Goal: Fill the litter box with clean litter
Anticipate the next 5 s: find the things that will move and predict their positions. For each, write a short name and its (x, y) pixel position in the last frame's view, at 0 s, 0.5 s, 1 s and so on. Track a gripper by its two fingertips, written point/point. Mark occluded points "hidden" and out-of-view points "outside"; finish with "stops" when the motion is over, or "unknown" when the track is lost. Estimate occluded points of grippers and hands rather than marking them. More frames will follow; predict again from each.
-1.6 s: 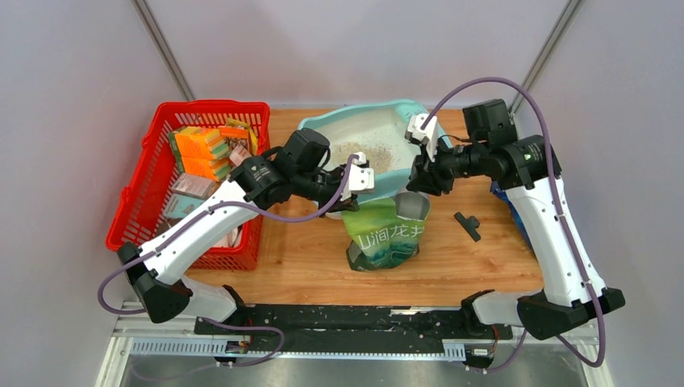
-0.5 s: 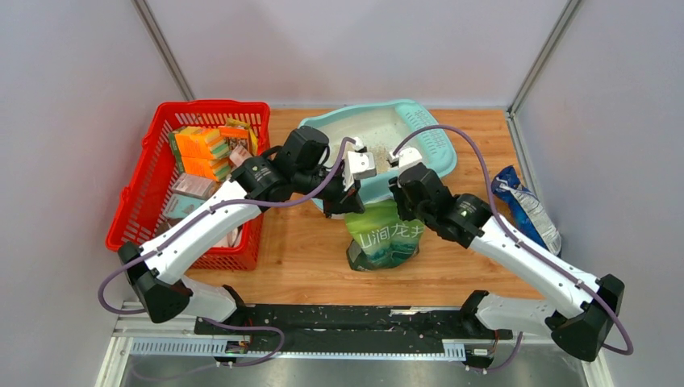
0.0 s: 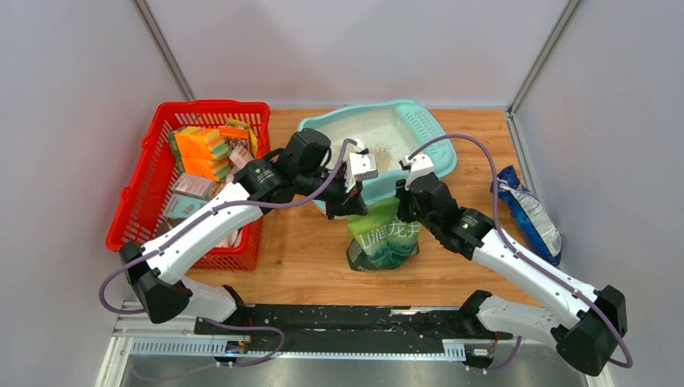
metal scoop: hidden hidden hidden (421, 208) (422, 208) (421, 206) (418, 205) (415, 207) (415, 207) (416, 208) (418, 177)
robot's left gripper: (368, 213)/(368, 213) (369, 209)/(369, 209) (362, 215)/(362, 215) (361, 216)/(361, 216) (355, 219)/(355, 219) (353, 218)/(353, 218) (348, 217)/(348, 217) (342, 215)/(342, 215) stops
robot's right gripper: (394, 205)/(399, 203) (392, 207)/(395, 206) (420, 183)/(423, 185) (426, 184)/(428, 185) (434, 178)/(437, 177) (435, 178)/(437, 178) (434, 174)/(435, 174) (434, 175)/(435, 175) (434, 175)/(435, 175) (435, 172)/(436, 172) (438, 149)/(438, 150)

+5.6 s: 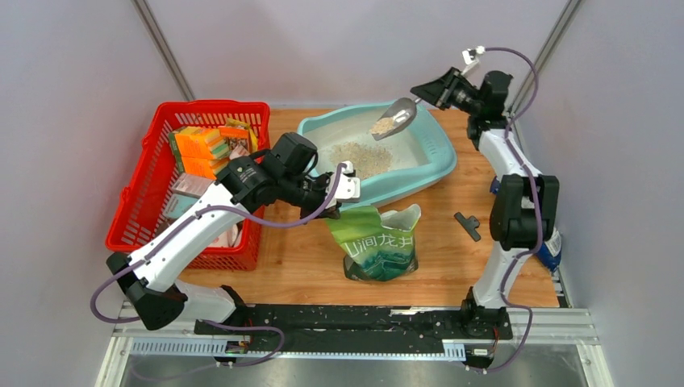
metal scoop: (397, 117) (410, 114) (420, 149) (429, 218) (432, 243) (439, 238) (449, 231) stops
robot's left gripper: (339, 217)/(339, 217) (337, 216)/(337, 216) (332, 216)/(332, 216) (331, 215)/(331, 215) (331, 215)/(331, 215) (332, 216)/(332, 216) (332, 216)/(332, 216) (335, 214)/(335, 214) (343, 214)/(343, 214) (352, 211)/(352, 211) (353, 211)/(353, 211)
robot's right gripper: (412, 89)/(414, 90) (394, 89)/(398, 86) (448, 98)/(453, 95) (439, 198)/(443, 198) (436, 215)/(439, 217) (437, 206)/(440, 208) (442, 185)/(457, 190) (423, 188)/(444, 181) (412, 208)/(430, 203) (413, 207)/(420, 205) (411, 218)/(426, 203)

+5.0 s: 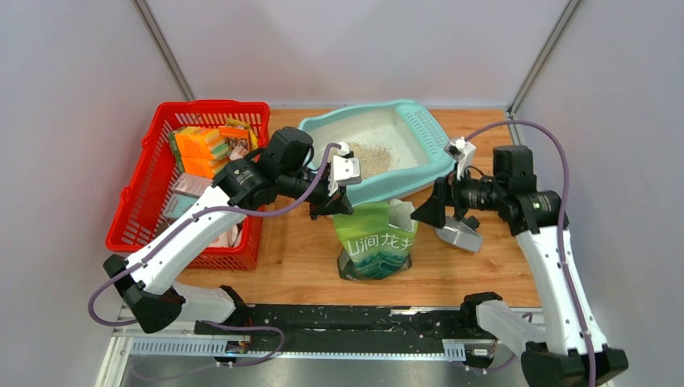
robot's left gripper: (353, 211)/(353, 211) (353, 211)/(353, 211) (352, 211)/(352, 211) (352, 211)/(352, 211) (352, 202)/(352, 204) (351, 163)/(351, 163) (388, 201)/(388, 201) (399, 215)/(399, 215) (402, 217)/(402, 218) stops
robot's right gripper: (411, 216)/(426, 202) (411, 250)/(420, 227) (399, 246)/(405, 225) (396, 242)/(401, 226) (394, 234)/(395, 231) (394, 234)/(395, 231) (394, 233)/(395, 231) (394, 231)/(394, 229) (393, 228)/(393, 226) (393, 227)/(396, 221) (399, 230)/(406, 213)

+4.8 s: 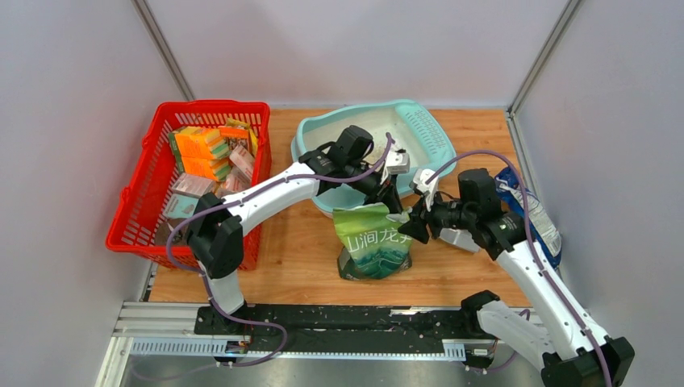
robot's left gripper: (404, 215)/(403, 218) (405, 217)/(405, 219) (397, 199)/(397, 205) (364, 173)/(365, 196) (331, 214)/(329, 240) (336, 221)/(334, 243) (344, 214)/(344, 233) (347, 213)/(347, 230) (346, 215)/(347, 231) (344, 220)/(349, 234) (353, 221)/(355, 223)
robot's right gripper: (399, 229)/(404, 216) (396, 232)/(403, 211) (394, 234)/(401, 211) (409, 233)/(417, 205) (403, 236)/(409, 202) (396, 233)/(399, 202) (394, 234)/(397, 210) (392, 224)/(395, 209) (392, 221)/(393, 214) stops

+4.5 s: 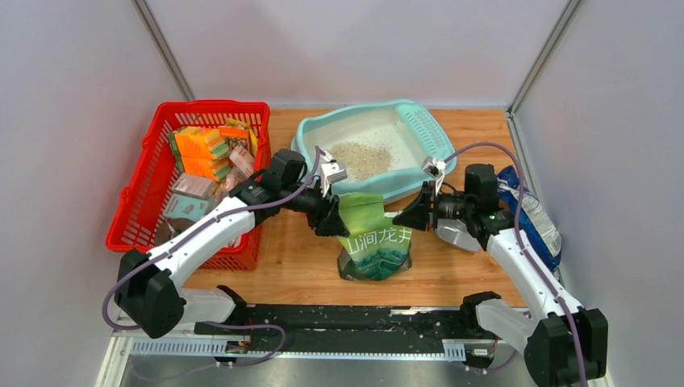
green litter bag: (374, 237) (374, 237) (376, 236) (386, 235) (387, 234) (387, 234) (387, 234) (387, 234) (387, 234) (387, 236) (388, 241)
robot's left gripper: (344, 220)/(350, 234) (353, 221)/(355, 223) (354, 215)/(359, 222) (362, 207)/(367, 214) (375, 217)/(376, 219) (377, 219)/(377, 219) (373, 221)/(373, 221) (372, 222)/(372, 222) (367, 225)/(367, 224) (347, 192)/(353, 206) (378, 207)/(373, 232)
robot's right gripper: (393, 220)/(393, 219) (391, 218)/(392, 215) (394, 219)/(394, 219) (408, 220)/(408, 220) (408, 219)/(408, 219) (403, 220)/(404, 219) (403, 221)/(403, 221) (404, 225)/(404, 225) (408, 221)/(408, 221) stops

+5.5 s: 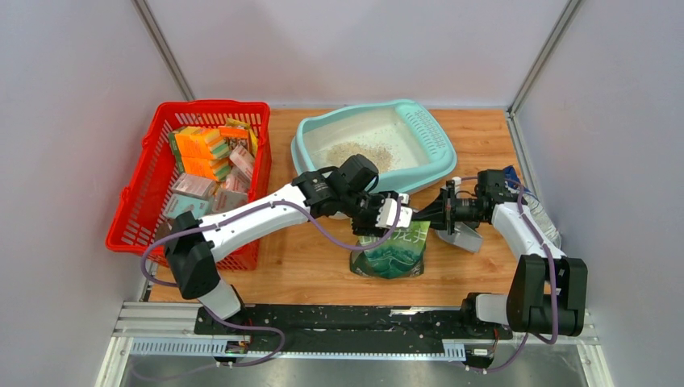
green litter bag: (389, 245) (389, 245) (389, 247) (389, 249) (387, 249) (386, 249) (384, 248) (383, 247) (375, 248) (370, 250) (370, 251)
robot's left gripper: (388, 216)/(383, 235) (385, 227)/(383, 236) (384, 236)/(384, 236) (382, 235)/(382, 235) (381, 235)/(381, 235) (380, 234)/(380, 234) (377, 232)/(377, 232) (361, 234)/(361, 234) (349, 234)/(349, 234) (361, 227)/(360, 237) (372, 233)/(372, 233)
robot's right gripper: (410, 217)/(410, 217) (410, 218)/(410, 218) (431, 185)/(431, 199) (419, 235)/(425, 207) (407, 246)/(405, 218) (402, 243)/(402, 225) (399, 233)/(400, 231) (396, 232)/(396, 231) (386, 235)/(386, 233) stops

